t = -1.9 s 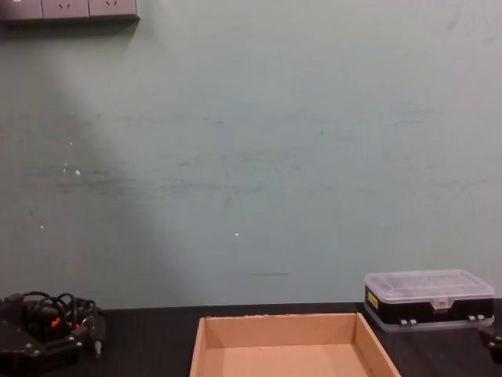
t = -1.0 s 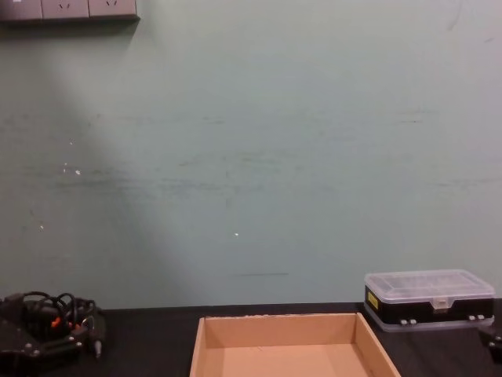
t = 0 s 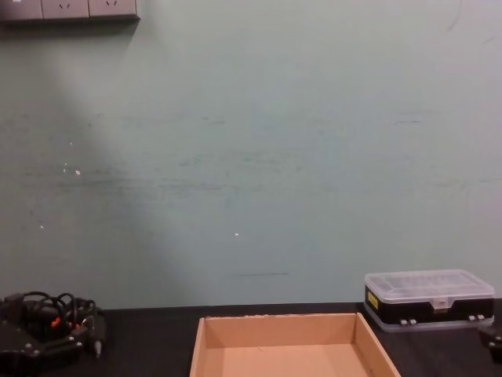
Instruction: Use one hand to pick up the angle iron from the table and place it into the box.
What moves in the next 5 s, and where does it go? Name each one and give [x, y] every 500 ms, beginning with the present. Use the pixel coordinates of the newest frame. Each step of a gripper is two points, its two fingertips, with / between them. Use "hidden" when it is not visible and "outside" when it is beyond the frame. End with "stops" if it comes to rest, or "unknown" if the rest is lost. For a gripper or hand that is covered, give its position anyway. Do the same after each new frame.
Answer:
right gripper: [485, 335]/[500, 300] [482, 296]/[500, 262] [454, 245]/[490, 207] [426, 229]/[473, 185] [418, 337]/[459, 312] outside outside outside outside outside outside

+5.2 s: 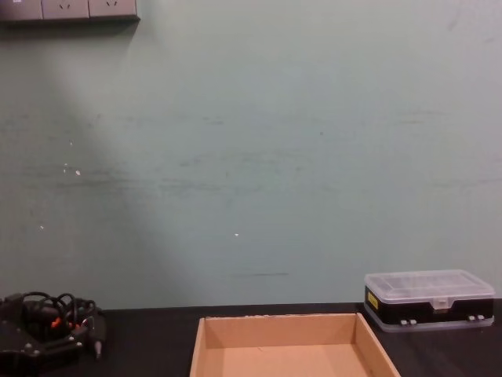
silver angle iron bracket: hidden hidden [387, 352] [345, 295] [330, 323] [318, 347] [321, 356] [323, 364] stops
right gripper: outside outside [393, 328]/[398, 316] [354, 271]/[360, 261] [337, 300]/[342, 292] [322, 325]/[329, 315] [316, 332]/[337, 305] [311, 339]/[344, 296] [323, 331]/[358, 284] [335, 322]/[371, 272] [347, 313]/[384, 260]

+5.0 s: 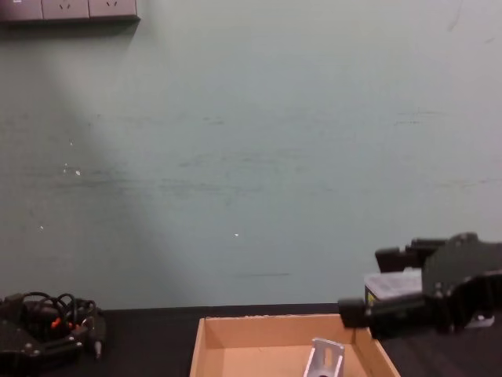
right gripper: [347, 313]/[384, 260] outside outside outside outside outside outside outside outside outside [301, 310]/[307, 301]

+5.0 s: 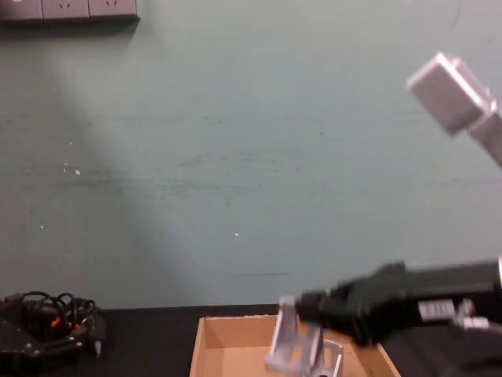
silver angle iron bracket: [295, 339] [287, 334] [278, 330] [272, 332] [273, 360] [274, 365] stops
right gripper: [301, 310]/[307, 301] [291, 308]/[297, 300] [282, 306]/[288, 299] [271, 307]/[281, 297] [260, 320]/[286, 294] [259, 320]/[295, 287] [268, 302]/[310, 266] [300, 223]/[344, 192] [325, 258]/[355, 219] [343, 297]/[361, 257] [335, 350]/[345, 339]

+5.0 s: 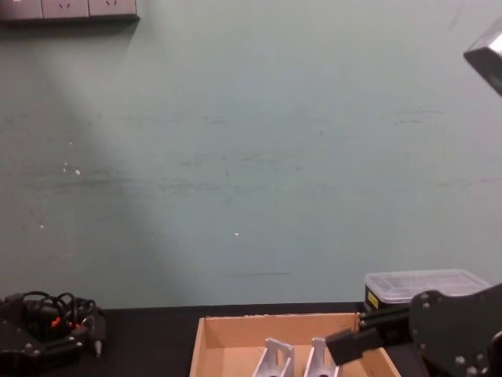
right gripper: [335, 350]/[345, 339] [325, 375]/[337, 375] outside outside outside outside outside outside outside [265, 357]/[274, 342] [274, 358]/[282, 344]

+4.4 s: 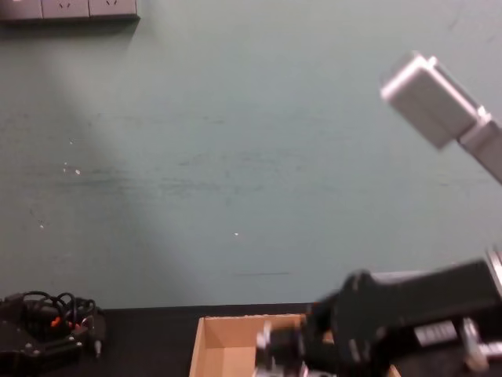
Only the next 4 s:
silver angle iron bracket: [271, 374] [277, 374] [284, 375] hidden hidden [296, 375] stops
right gripper: [263, 357]/[272, 342] [272, 358]/[280, 344] [281, 358]/[288, 346] [286, 364]/[297, 348] [288, 375]/[306, 351] [283, 351]/[315, 312] [318, 300]/[362, 260] [399, 301]/[452, 266] [412, 307]/[467, 273]

